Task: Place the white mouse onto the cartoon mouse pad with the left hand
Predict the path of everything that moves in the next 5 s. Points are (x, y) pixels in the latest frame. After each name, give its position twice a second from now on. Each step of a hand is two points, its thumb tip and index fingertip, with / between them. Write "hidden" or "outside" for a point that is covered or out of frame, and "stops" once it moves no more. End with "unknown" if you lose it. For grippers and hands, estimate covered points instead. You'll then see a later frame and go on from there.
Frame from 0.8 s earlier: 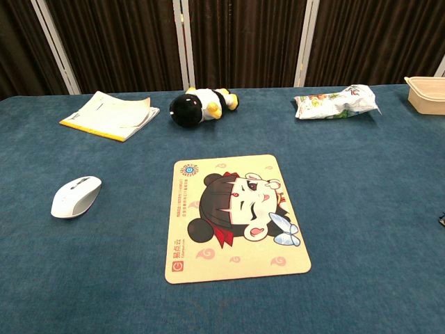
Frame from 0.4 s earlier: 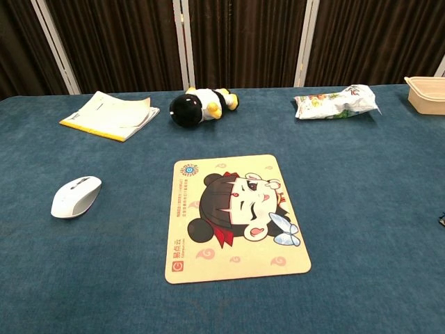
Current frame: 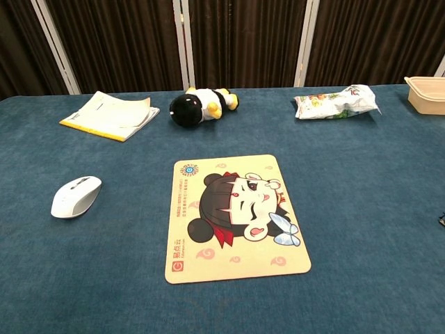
white computer mouse: (76, 197) (76, 197) (76, 197) (76, 197) (76, 197) (76, 197) (76, 197) (75, 198) (79, 196) (110, 175) (171, 180)
silver five-fingered robot hand: outside outside (0, 145)/(43, 122) (5, 169)/(66, 148) (34, 203)/(100, 181) (38, 202)/(101, 182) (42, 202)/(101, 185) (49, 206)/(99, 191) (56, 206)/(102, 191) (88, 186)/(132, 170) (150, 190)/(192, 175)

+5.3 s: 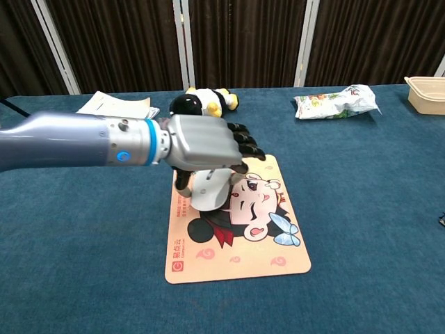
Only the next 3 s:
white computer mouse: (211, 188) (238, 193) stops
silver five-fingered robot hand: (191, 196)/(232, 183) (218, 202)/(257, 189) (221, 194)/(282, 169) (128, 153)/(198, 100) (38, 120)/(110, 46) outside outside

